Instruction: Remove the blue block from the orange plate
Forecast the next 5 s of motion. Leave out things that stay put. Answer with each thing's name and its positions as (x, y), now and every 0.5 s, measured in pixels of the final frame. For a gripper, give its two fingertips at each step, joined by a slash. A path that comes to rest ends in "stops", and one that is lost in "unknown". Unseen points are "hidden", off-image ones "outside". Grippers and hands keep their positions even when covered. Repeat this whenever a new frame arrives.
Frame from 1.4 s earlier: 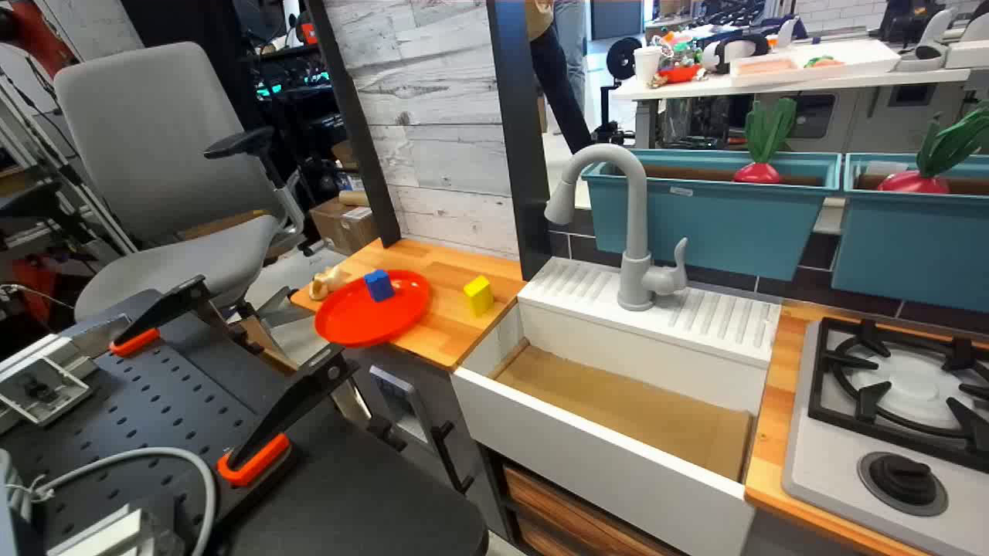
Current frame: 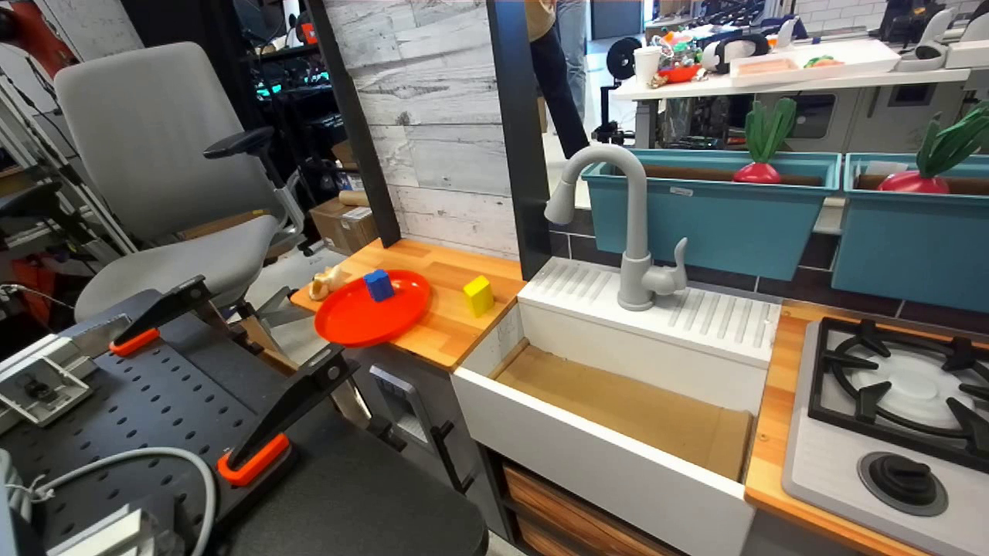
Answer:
blue block: (379, 286) (379, 286) (379, 286) (379, 286) (379, 286) (379, 286) (383, 278) (395, 241) (421, 221) (441, 235) (444, 255)
gripper: outside (158, 39)/(152, 28) (289, 171)/(275, 149) (365, 250)/(346, 224) (389, 287)/(371, 261) (387, 298)/(372, 277) (390, 290)/(381, 279) (399, 248)/(390, 238) (432, 224)/(424, 213) (455, 257)/(447, 245) (459, 287)/(452, 274)

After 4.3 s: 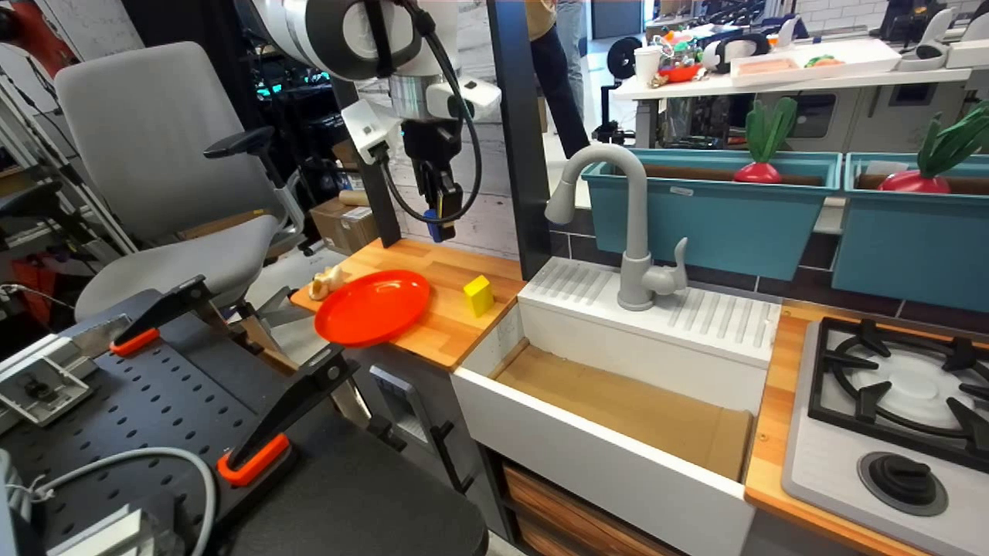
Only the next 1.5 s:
blue block: (439, 226) (443, 246) (446, 266) (450, 284)
gripper: (447, 238)/(439, 226) (458, 276)/(451, 263) (458, 293)/(452, 281) (454, 294)/(443, 272)

